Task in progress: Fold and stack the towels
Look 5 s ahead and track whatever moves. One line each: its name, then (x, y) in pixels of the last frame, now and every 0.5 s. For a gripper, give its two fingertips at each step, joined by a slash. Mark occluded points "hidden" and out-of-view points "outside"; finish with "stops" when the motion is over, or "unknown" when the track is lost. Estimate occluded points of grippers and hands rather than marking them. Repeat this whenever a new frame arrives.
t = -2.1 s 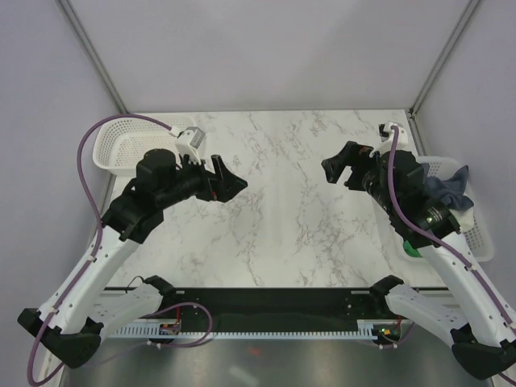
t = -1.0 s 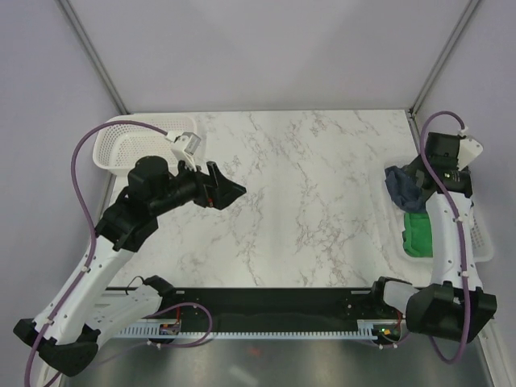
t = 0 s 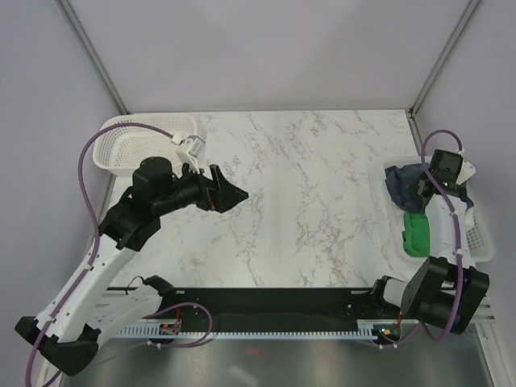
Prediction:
dark blue towel: (427, 188) (413, 169) (323, 179) (320, 224) (322, 225) (322, 225) (322, 225) (322, 225) (322, 225) (322, 225) (322, 218)
robot's left gripper: (227, 188)/(247, 193) (225, 171)/(245, 176) (209, 158)/(231, 158) (223, 211)/(242, 207) (255, 234)/(268, 233) (288, 271)/(299, 273) (292, 272)/(305, 275) (289, 265)/(305, 270) (298, 257)/(313, 266) (297, 262)/(311, 271) (302, 271)/(302, 271)
robot's right gripper: (413, 193)/(422, 202) (399, 138)/(399, 138) (332, 128)/(332, 128) (326, 234)/(326, 234) (336, 204)/(344, 208) (314, 246)/(320, 249) (316, 246)/(319, 249) (321, 210)/(321, 210) (328, 207)/(328, 207) stops

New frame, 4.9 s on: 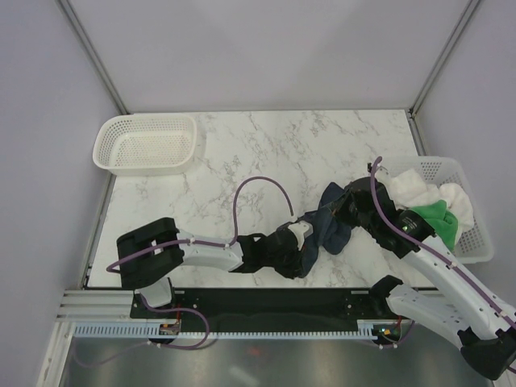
dark blue towel: (322, 225) (325, 191) (293, 122) (275, 105) (282, 79) (294, 116) (287, 169) (283, 201) (280, 200) (274, 178) (276, 179)
robot's left gripper: (303, 272)/(303, 272) (293, 195)/(293, 195) (215, 79)/(215, 79) (217, 39)/(217, 39) (204, 25)/(204, 25) (195, 63)/(195, 63) (194, 102)/(194, 102) (195, 139)/(195, 139) (206, 132)/(206, 132) (202, 93)/(202, 93) (186, 87)/(186, 87)
robot's right gripper: (330, 206)/(330, 206) (334, 140)/(334, 140) (359, 45)/(359, 45) (338, 24)/(338, 24) (350, 19)/(350, 19) (385, 41)/(385, 41) (371, 92)/(371, 92) (353, 134)/(353, 134) (351, 124)/(351, 124) (316, 87)/(316, 87) (354, 86)/(354, 86)

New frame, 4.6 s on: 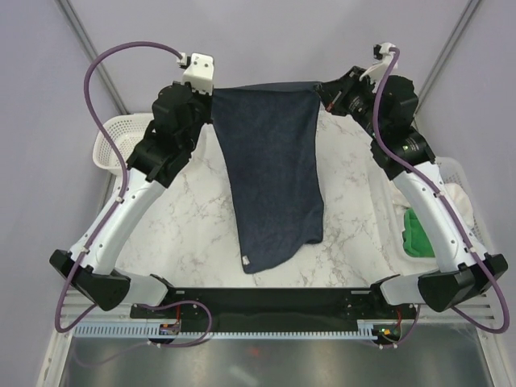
dark blue towel: (272, 173) (277, 180) (282, 187) (281, 179) (279, 165) (278, 157) (280, 173) (280, 188) (281, 191) (281, 196) (283, 198)
robot's left gripper: (203, 92)/(203, 92) (181, 93)/(181, 93) (172, 127)/(172, 127) (211, 88)/(211, 88) (222, 79)/(222, 79) (230, 71)/(230, 71) (231, 130)/(231, 130) (246, 172)/(246, 172) (242, 195)/(242, 195) (243, 218)/(243, 218) (249, 204)/(249, 204)
robot's right gripper: (317, 85)/(317, 85) (359, 94)/(359, 94) (378, 120)/(378, 120) (338, 73)/(338, 73) (319, 82)/(319, 82) (317, 71)/(317, 71) (314, 125)/(314, 125) (315, 171)/(315, 171) (320, 194)/(320, 194) (322, 219)/(322, 219) (320, 200)/(320, 200)

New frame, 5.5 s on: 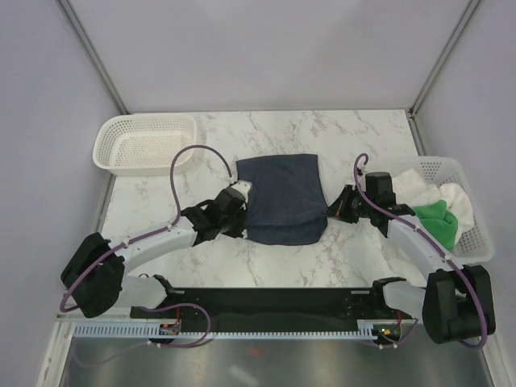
robot's left gripper: (243, 228)/(243, 228) (237, 238)/(247, 241) (240, 228)/(255, 232) (250, 241)/(263, 243) (234, 232)/(250, 232) (233, 238)/(250, 236) (247, 237)/(261, 236) (243, 228)/(257, 226) (238, 243)/(255, 241) (250, 236)/(265, 235) (247, 231)/(262, 230)
robot's right gripper: (323, 214)/(323, 214) (325, 233)/(325, 233) (330, 220)/(335, 222) (324, 237)/(326, 239) (328, 240)/(331, 242) (329, 223)/(333, 225) stops

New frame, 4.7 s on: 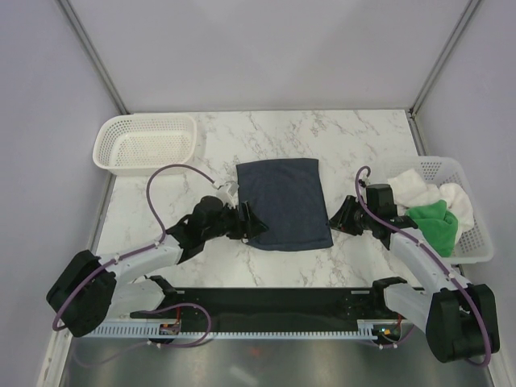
dark blue towel: (283, 205) (283, 205) (283, 205) (283, 205) (283, 205) (283, 205) (283, 205) (283, 205) (283, 205) (284, 197) (283, 147)
robot's left gripper: (253, 227)/(267, 227) (236, 231)/(251, 230) (225, 192)/(239, 188) (229, 161)/(242, 155) (230, 164)/(242, 158) (229, 169)/(241, 162) (232, 170)/(243, 163) (234, 170)/(243, 163) (237, 167)/(243, 162) (244, 161)/(244, 161) (237, 112)/(237, 112)
robot's right gripper: (327, 224)/(331, 226) (320, 228)/(322, 229) (306, 181)/(315, 182) (317, 159)/(322, 161) (316, 161)/(321, 163) (314, 162)/(319, 164) (314, 160)/(320, 163) (314, 159)/(319, 162) (314, 158)/(318, 161) (316, 157)/(316, 157) (333, 92)/(333, 92)

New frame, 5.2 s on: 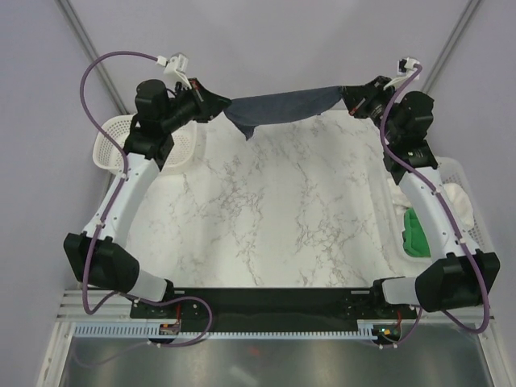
dark blue towel: (281, 109) (285, 160) (276, 180) (275, 198) (279, 193) (284, 188) (285, 182) stops
robot's left gripper: (229, 100)/(229, 100) (232, 123)/(232, 123) (240, 148)/(240, 148) (217, 154)/(217, 154) (247, 151)/(247, 151) (237, 161)/(237, 161) (235, 146)/(248, 140) (230, 165)/(247, 160) (244, 216)/(261, 214) (260, 216)/(276, 215) (265, 213)/(278, 211)
robot's right gripper: (341, 88)/(341, 88) (333, 111)/(333, 111) (325, 151)/(325, 151) (344, 172)/(344, 172) (323, 143)/(323, 143) (312, 145)/(312, 145) (311, 128)/(316, 132) (327, 136)/(339, 144) (329, 199)/(340, 206) (328, 192)/(340, 200) (328, 193)/(340, 200)

